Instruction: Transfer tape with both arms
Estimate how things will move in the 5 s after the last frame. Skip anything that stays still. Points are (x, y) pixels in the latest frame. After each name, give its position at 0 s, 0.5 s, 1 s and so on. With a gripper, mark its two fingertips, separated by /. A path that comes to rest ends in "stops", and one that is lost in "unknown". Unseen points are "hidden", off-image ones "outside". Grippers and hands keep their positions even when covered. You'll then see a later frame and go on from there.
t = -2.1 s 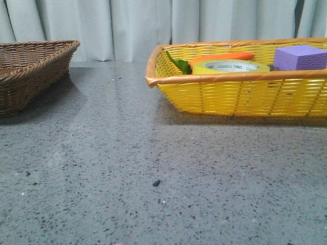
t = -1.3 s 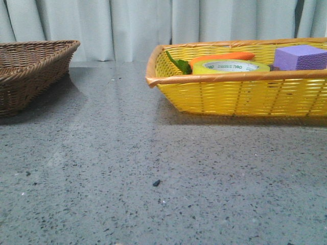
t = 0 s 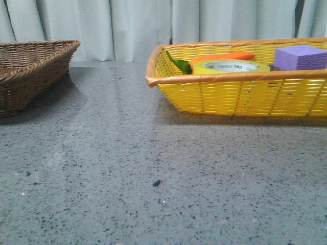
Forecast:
yellow tape roll: (231, 80) (231, 80) (231, 80) (231, 80) (232, 80) (235, 77) (233, 53) (177, 14) (123, 33) (91, 85) (83, 103)
right gripper: outside outside outside (197, 60)/(228, 58) (196, 83)/(221, 80) (200, 86)/(215, 82) (196, 60)/(211, 55) outside outside (38, 112)/(58, 102) (34, 106)/(60, 97)

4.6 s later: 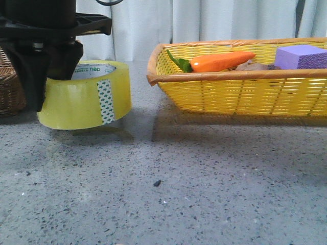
yellow tape roll: (85, 95) (82, 105) (80, 113) (80, 113) (80, 113) (80, 113) (80, 113) (75, 114) (73, 96) (57, 41) (23, 1)
left gripper: outside outside outside outside outside (97, 68)/(79, 65) (113, 117)/(90, 106) (112, 129)/(93, 117) (114, 107)/(99, 98) (121, 78)/(105, 69) outside
right gripper: (38, 112)/(58, 102) (33, 105)/(61, 95) (29, 99)/(63, 90) outside outside outside outside outside outside outside outside

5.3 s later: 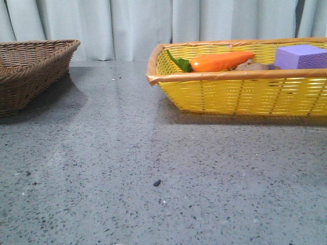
left gripper: outside (9, 61)/(1, 58) (12, 67)/(1, 64) (14, 70)/(1, 68) outside outside outside outside outside outside outside

